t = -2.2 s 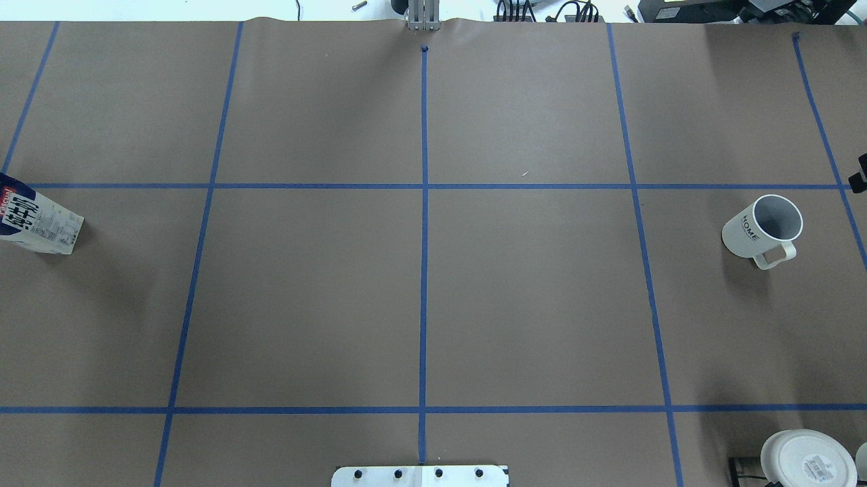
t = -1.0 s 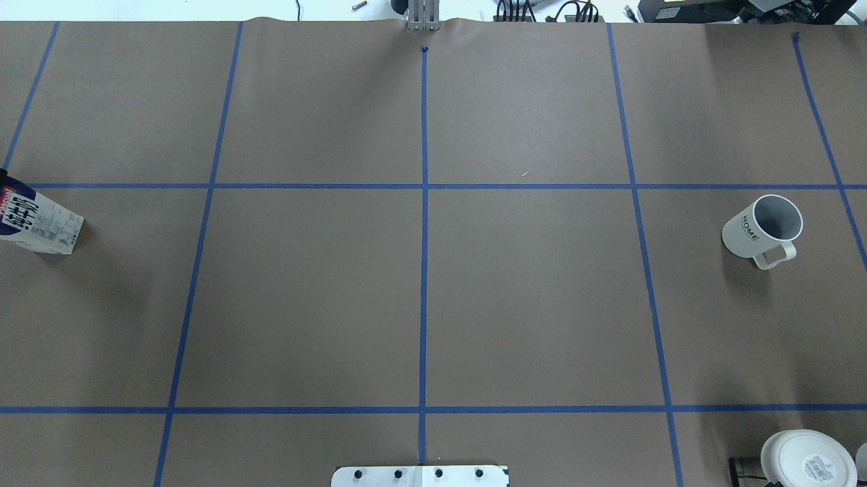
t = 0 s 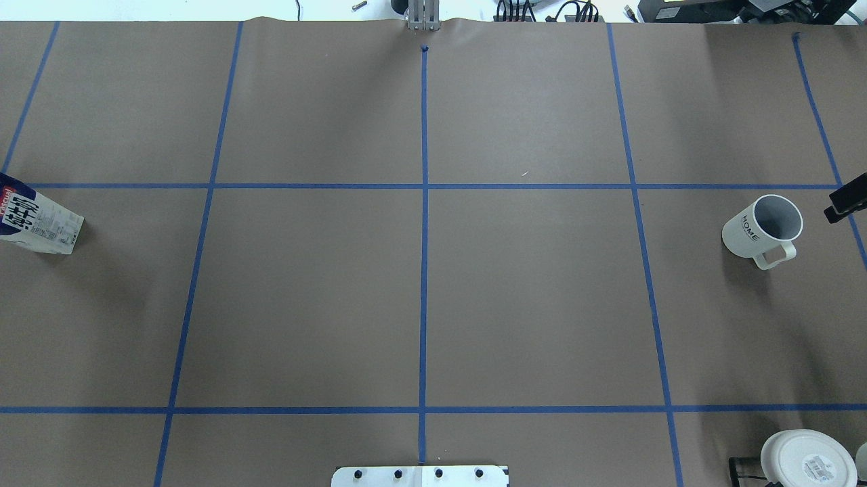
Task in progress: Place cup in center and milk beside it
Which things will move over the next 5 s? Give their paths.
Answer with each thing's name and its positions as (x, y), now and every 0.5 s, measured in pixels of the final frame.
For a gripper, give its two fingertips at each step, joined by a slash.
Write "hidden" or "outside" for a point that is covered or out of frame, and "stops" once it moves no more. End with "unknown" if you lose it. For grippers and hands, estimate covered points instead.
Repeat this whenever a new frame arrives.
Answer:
white mug: (763, 230) (763, 230) (763, 230) (766, 233) (747, 216) (625, 197) (448, 180) (427, 168) stops
robot's left gripper: outside outside outside outside/(4, 186) outside/(6, 184) outside/(6, 184) outside/(6, 185) outside outside outside outside
robot's right gripper: (833, 216)/outside (796, 218)/(849, 212) (776, 218)/(828, 213) (788, 229)/(821, 226) (786, 215)/(789, 215) (655, 196)/(658, 196) (473, 182)/(475, 182) (448, 169)/(451, 170) (434, 163)/(454, 168) (445, 148)/(496, 163) (458, 153)/(508, 169)

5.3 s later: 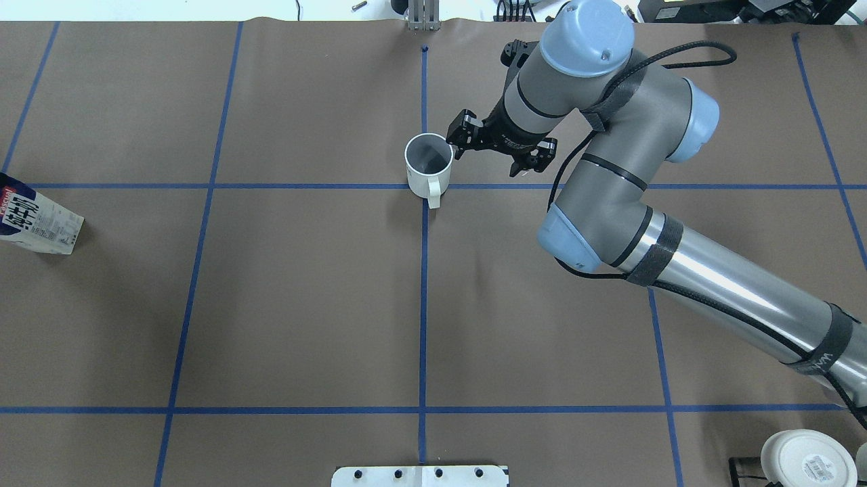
blue and white milk carton: (34, 218) (37, 213) (61, 186) (196, 133) (335, 139) (364, 146) stops
robot's left gripper: outside/(6, 184) outside/(9, 192) (4, 157)/(34, 156) (168, 104)/(200, 105) (324, 117)/(351, 117) (349, 131)/(376, 130) (304, 111)/(363, 109) (109, 155)/(175, 160) (22, 166)/(91, 174) (43, 165)/(112, 169) (55, 170)/(123, 177)
robot's right gripper: (460, 155)/(511, 170) (483, 158)/(533, 174) (585, 169)/(643, 187) (660, 202)/(722, 211) (683, 210)/(747, 216) (691, 212)/(756, 219) (696, 209)/(761, 217) (710, 204)/(775, 210) (744, 193)/(809, 197) (744, 196)/(808, 197) (737, 198)/(804, 199)

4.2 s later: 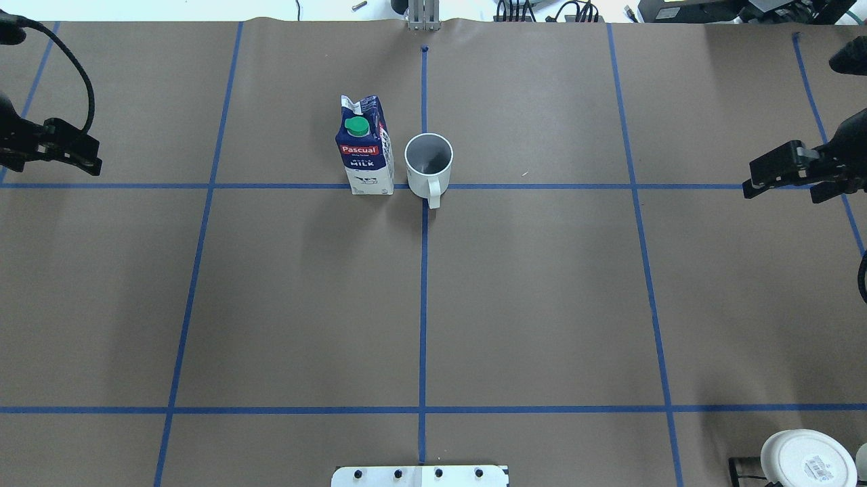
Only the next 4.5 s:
robot's left gripper: (26, 167)/(96, 171) (53, 168)/(121, 174) (56, 170)/(124, 177) (58, 170)/(125, 177) (60, 171)/(127, 177) (60, 171)/(127, 178) (65, 173)/(132, 180) (70, 174)/(136, 181) (79, 177)/(144, 183) (78, 177)/(143, 183)
robot's right gripper: (747, 192)/(812, 196) (741, 200)/(806, 200) (738, 201)/(806, 201) (738, 203)/(806, 202) (734, 205)/(801, 204) stops

